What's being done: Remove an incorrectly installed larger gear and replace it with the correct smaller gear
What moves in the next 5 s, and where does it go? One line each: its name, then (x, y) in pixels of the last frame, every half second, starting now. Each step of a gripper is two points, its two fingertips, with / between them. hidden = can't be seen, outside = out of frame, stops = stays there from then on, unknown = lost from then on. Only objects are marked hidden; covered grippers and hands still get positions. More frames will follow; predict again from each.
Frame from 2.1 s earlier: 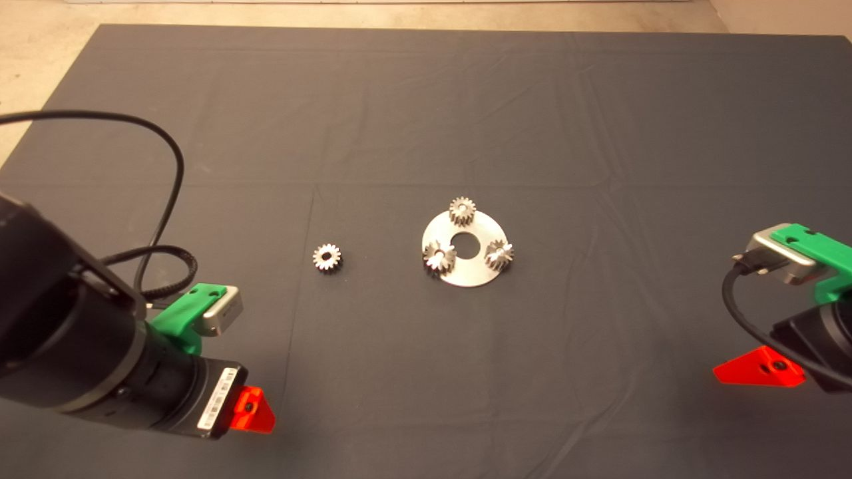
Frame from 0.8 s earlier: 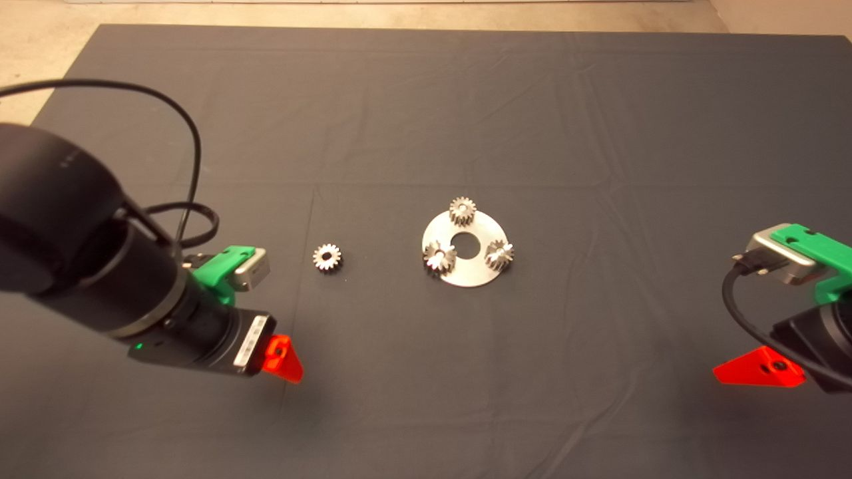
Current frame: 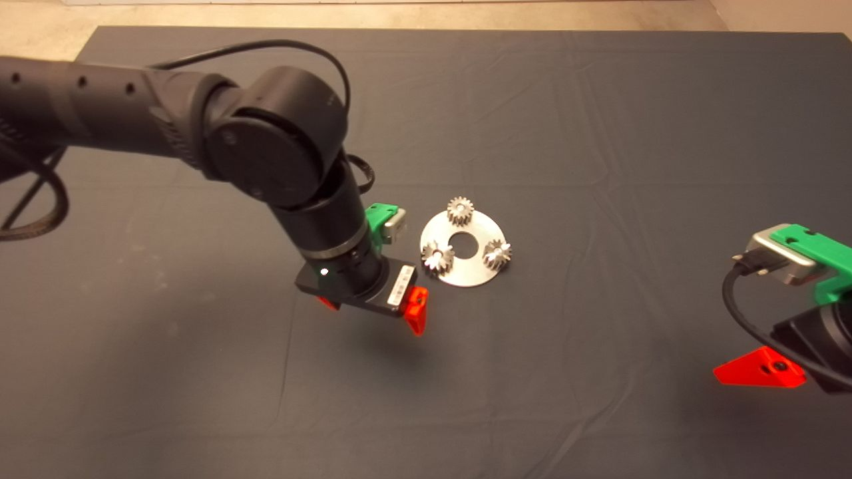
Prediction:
robot's left gripper: (340, 312)/(411, 328) (375, 278)/(443, 292) (393, 257)/(459, 266) (419, 240)/(484, 244) (414, 243)/(478, 247) (412, 248)/(475, 253) (413, 261)/(474, 266) (412, 260)/(473, 267) (409, 252)/(468, 258) (408, 250)/(466, 257) (412, 260)/(469, 266)

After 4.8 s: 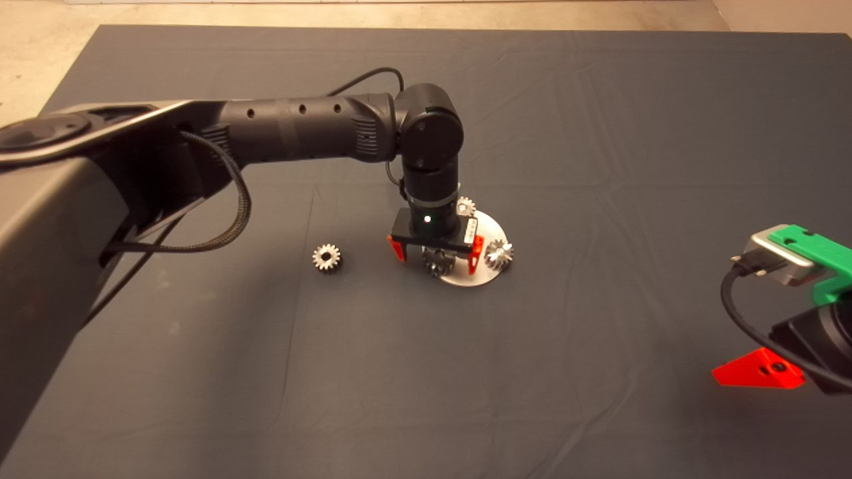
robot's left gripper: (411, 262)/(469, 269) (415, 257)/(472, 261) (412, 255)/(469, 257) (413, 251)/(465, 254) (416, 252)/(462, 256) (420, 254)/(459, 260) (423, 256)/(457, 260) (426, 258)/(455, 262) stops

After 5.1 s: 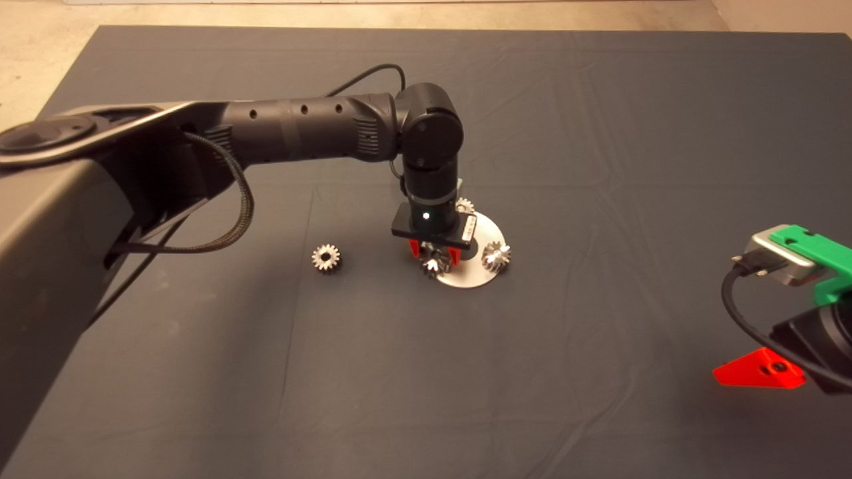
large silver gear: (435, 257) (415, 230) (390, 214) (308, 266) (290, 312) (296, 330) (304, 331) (306, 336) (308, 341) (309, 340) (309, 333)
robot's left gripper: (423, 259)/(447, 262) (405, 223)/(429, 228) (378, 219)/(404, 223) (293, 267)/(322, 270) (275, 310)/(303, 314) (292, 331)/(319, 334) (299, 333)/(325, 336) (298, 339)/(324, 341) (296, 339)/(327, 341) (288, 328)/(325, 331) (280, 291)/(323, 295)

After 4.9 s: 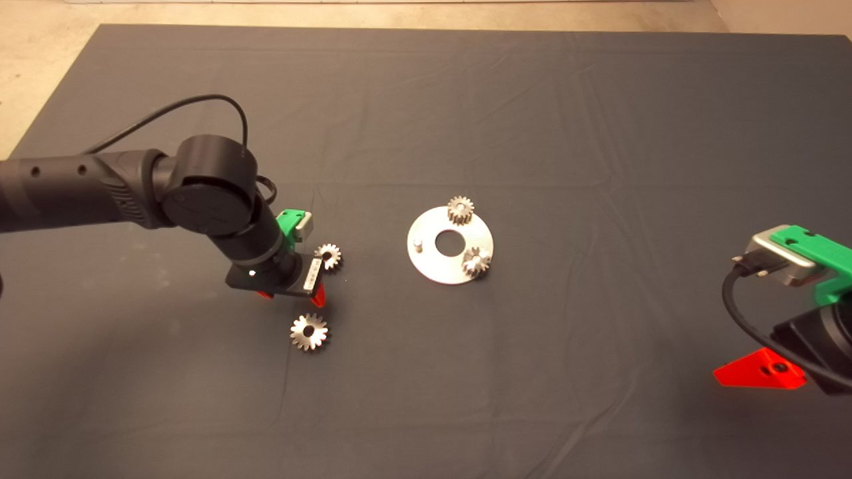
robot's left gripper: (276, 298)/(318, 301) (302, 279)/(348, 285) (295, 266)/(344, 270) (299, 259)/(346, 261) (304, 254)/(351, 255) (300, 256)/(346, 257) (304, 256)/(345, 257) (308, 255)/(346, 256) stops

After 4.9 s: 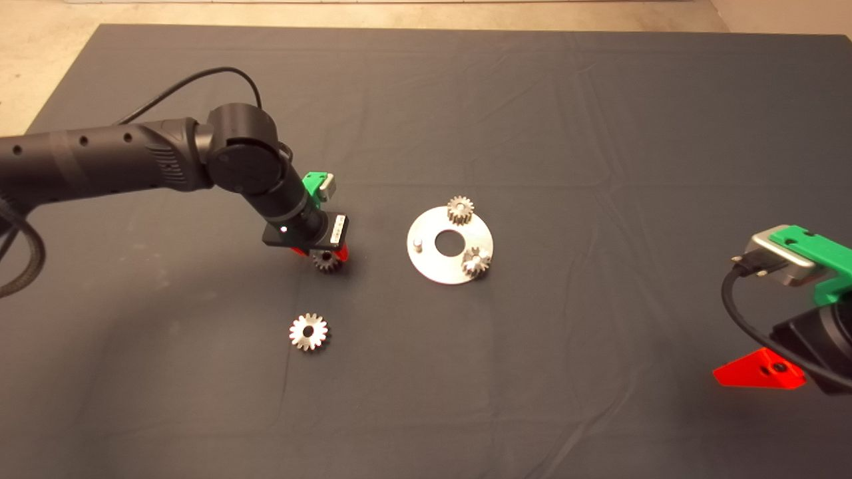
small silver gear: (328, 258) (328, 258) (328, 258) (328, 258) (328, 258) (328, 258) (332, 256) (341, 249) (351, 243) (370, 239) (395, 235)
robot's left gripper: (311, 255)/(341, 256) (314, 261)/(341, 262) (315, 262)/(341, 262) (317, 261)/(341, 262) (319, 260)/(340, 260) (320, 260)/(340, 260) (321, 261)/(339, 261) (327, 251)/(345, 252) (334, 238)/(351, 242) (381, 246)/(398, 253) (392, 235)/(410, 240)

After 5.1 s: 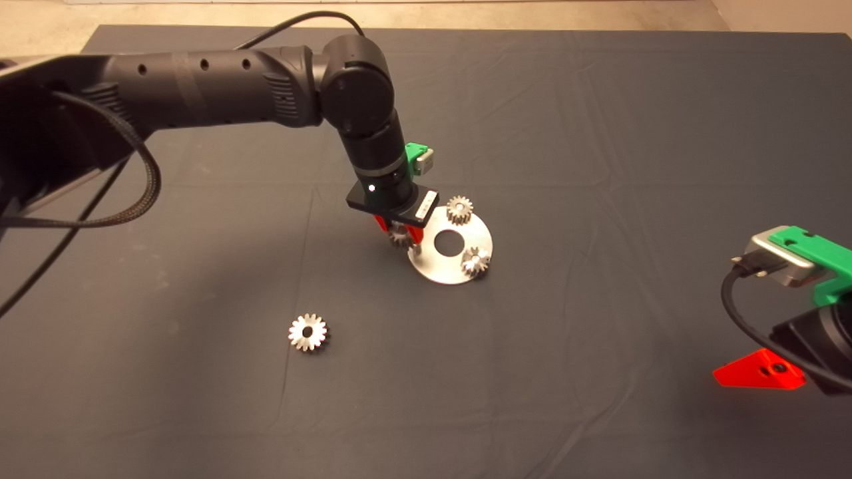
small silver gear: (402, 234) (395, 225) (406, 228) (424, 230) (418, 223) (413, 217) (412, 222) (412, 228) (412, 232) (413, 236) (414, 240)
robot's left gripper: (395, 234)/(413, 239) (389, 228)/(408, 229) (397, 231)/(416, 231) (417, 231)/(437, 230) (413, 221)/(432, 221) (407, 218)/(426, 218) (408, 220)/(427, 219) (402, 223)/(421, 223) (405, 233)/(423, 233) (407, 235)/(426, 234) (407, 242)/(426, 241)

